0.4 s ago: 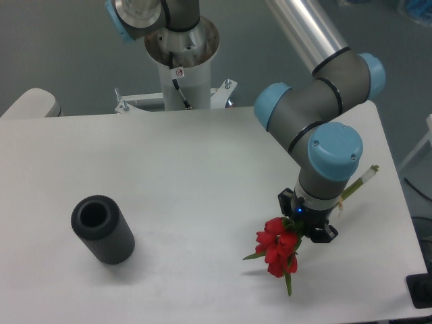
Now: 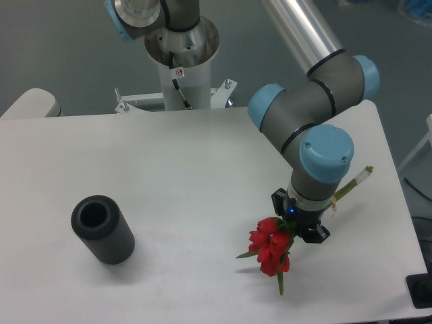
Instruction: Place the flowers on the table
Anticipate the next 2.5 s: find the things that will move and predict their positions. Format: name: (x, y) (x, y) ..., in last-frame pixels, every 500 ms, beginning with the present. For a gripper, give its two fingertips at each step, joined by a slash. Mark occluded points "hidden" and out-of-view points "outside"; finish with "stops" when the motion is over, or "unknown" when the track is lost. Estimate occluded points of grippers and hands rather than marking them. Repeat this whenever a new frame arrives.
red tulip bouquet: (294, 229) (275, 222) (252, 209) (243, 216) (248, 236) (251, 246)
gripper: (293, 232)/(293, 232) (277, 225)/(277, 225) (251, 210)/(251, 210) (242, 218)/(236, 210) (265, 233)/(241, 204) (291, 245)/(265, 215)

